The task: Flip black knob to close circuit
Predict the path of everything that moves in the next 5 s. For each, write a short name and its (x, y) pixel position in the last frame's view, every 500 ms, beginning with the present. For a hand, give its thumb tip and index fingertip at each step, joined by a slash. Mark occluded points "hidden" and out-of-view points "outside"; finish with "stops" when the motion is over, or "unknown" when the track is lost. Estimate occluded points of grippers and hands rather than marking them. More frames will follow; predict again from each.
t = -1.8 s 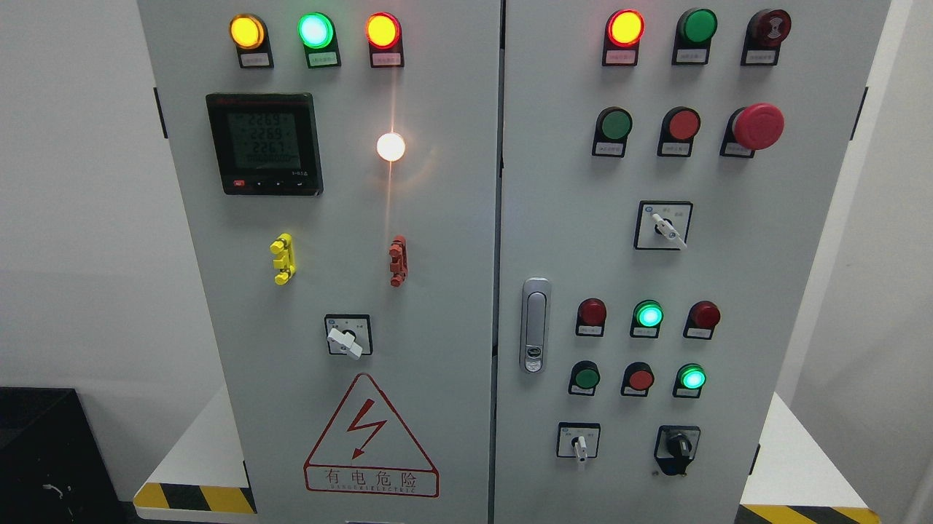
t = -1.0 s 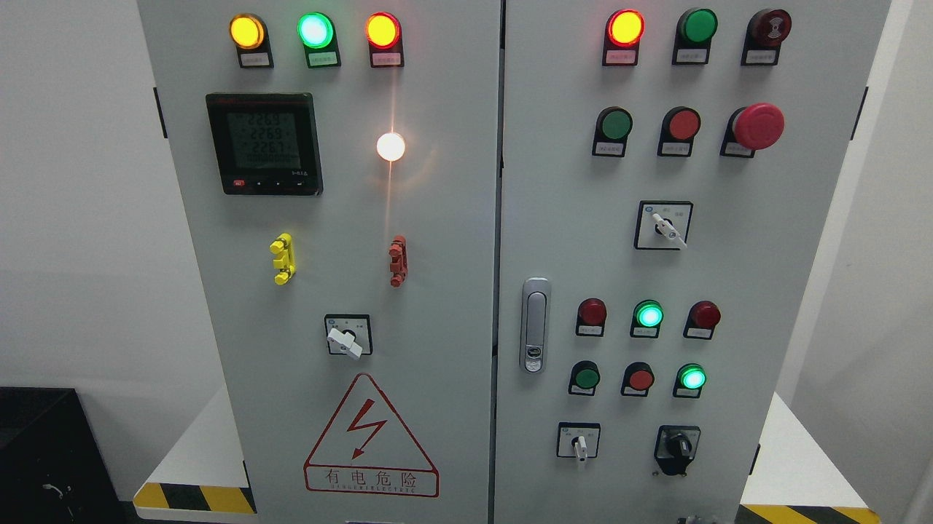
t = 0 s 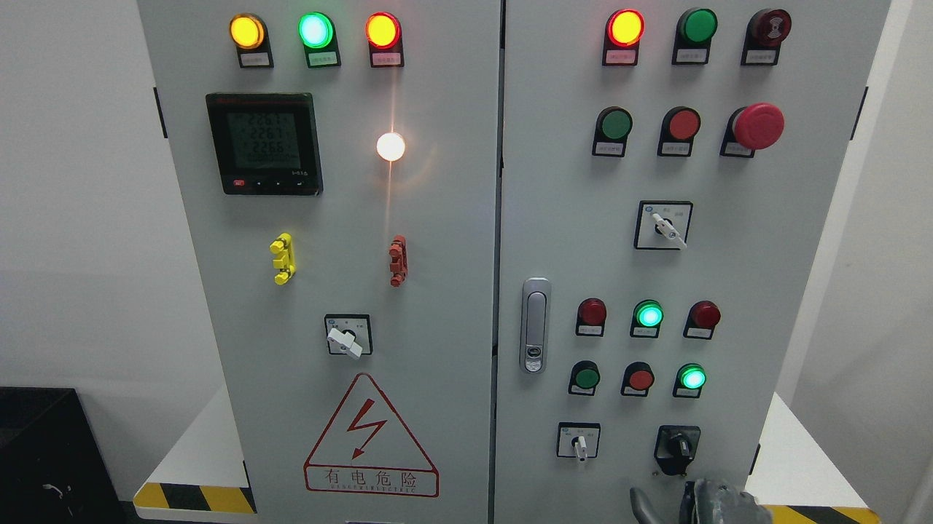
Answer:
right robot hand: (634, 488)/(685, 504) (639, 475)/(691, 495) (644, 461)/(697, 486) (653, 458)/(705, 482) (660, 460)/(714, 484) (665, 461)/(719, 486) (664, 460)/(719, 486) (666, 457)/(723, 486) (679, 465)/(734, 489) (688, 468)/(740, 490) (687, 467)/(740, 489)

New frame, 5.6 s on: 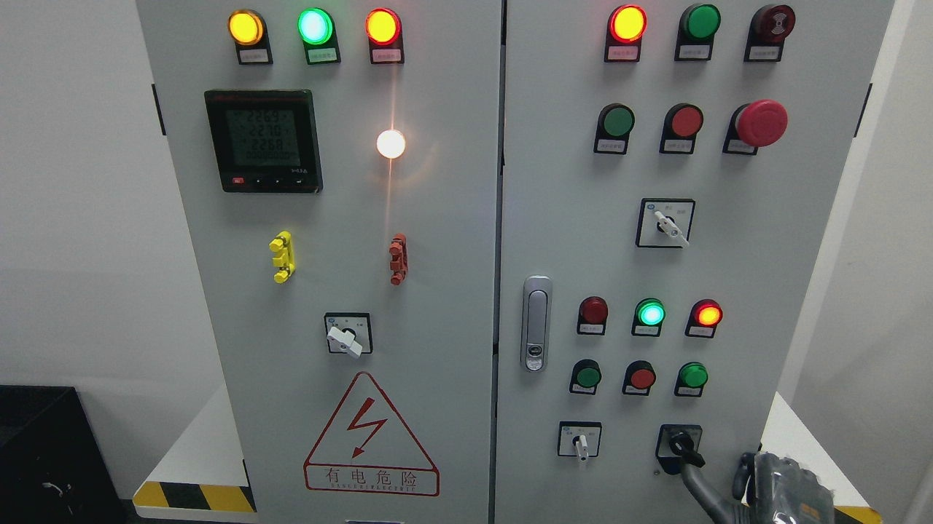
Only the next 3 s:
right robot hand: (687, 466)/(739, 488) (677, 461)/(730, 486) (669, 461)/(720, 491) (660, 472)/(710, 501) (665, 480)/(713, 511) (681, 503)/(707, 519) (697, 523)/(694, 512)

